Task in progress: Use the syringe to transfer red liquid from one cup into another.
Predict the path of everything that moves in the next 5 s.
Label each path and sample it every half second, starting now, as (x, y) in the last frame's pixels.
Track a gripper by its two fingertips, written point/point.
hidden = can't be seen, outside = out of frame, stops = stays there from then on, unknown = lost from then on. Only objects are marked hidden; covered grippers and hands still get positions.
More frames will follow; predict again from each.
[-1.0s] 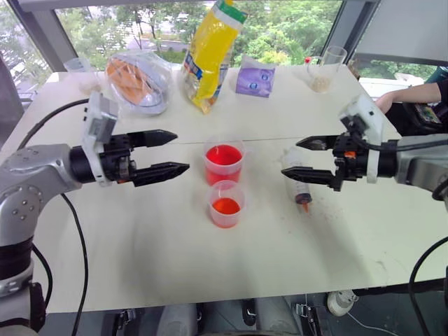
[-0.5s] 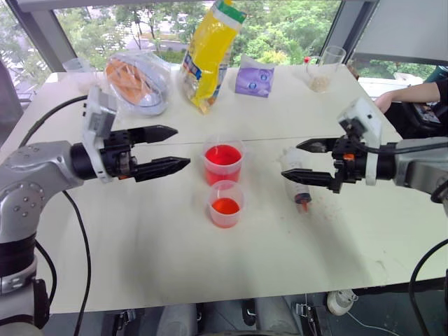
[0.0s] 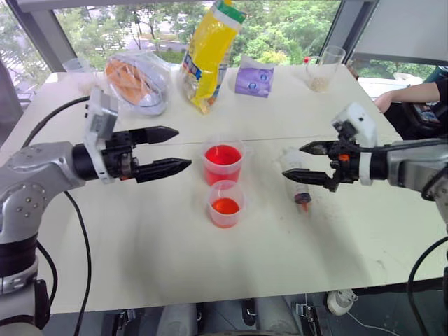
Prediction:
clear plastic syringe: (297, 176) (297, 176) (297, 176) (300, 179) (259, 76) (226, 109) (219, 121) (217, 128) (218, 126) (219, 124) (220, 119)
left gripper: (179, 132)/(192, 162) (189, 137)/(201, 167) (188, 141)/(202, 171) (187, 140)/(202, 170) (181, 118)/(195, 148) (182, 102)/(198, 131) (195, 92)/(210, 114) (210, 86)/(221, 100) (212, 84)/(222, 95) (214, 83)/(223, 90) (212, 77)/(224, 91)
right gripper: (299, 149)/(282, 174) (293, 155)/(286, 163) (283, 164)/(278, 172) (289, 160)/(284, 173) (251, 61)/(243, 66) (228, 95)/(212, 105) (222, 108)/(204, 119) (219, 115)/(201, 127) (221, 114)/(203, 126) stops

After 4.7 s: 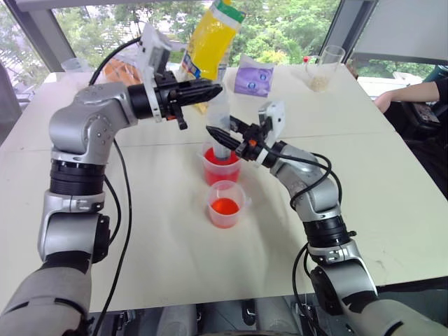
clear plastic syringe: (220, 123) (219, 117) (222, 107) (233, 100) (224, 149) (225, 153) (224, 154) (223, 155) (223, 150) (226, 141) (228, 133)
left gripper: (214, 83)/(223, 89) (210, 73)/(225, 93) (201, 64)/(220, 93) (182, 57)/(197, 84) (198, 67)/(208, 95) (209, 92)/(218, 121) (213, 101)/(220, 119) (212, 107)/(219, 117) (206, 108)/(213, 120) (195, 103)/(203, 121) (184, 98)/(193, 122)
right gripper: (223, 114)/(206, 127) (222, 111)/(205, 124) (225, 102)/(207, 116) (240, 93)/(215, 109) (229, 139)/(209, 158) (230, 142)/(210, 161) (228, 140)/(208, 160) (226, 138)/(206, 158) (227, 132)/(207, 150) (230, 123)/(210, 139) (233, 114)/(213, 128)

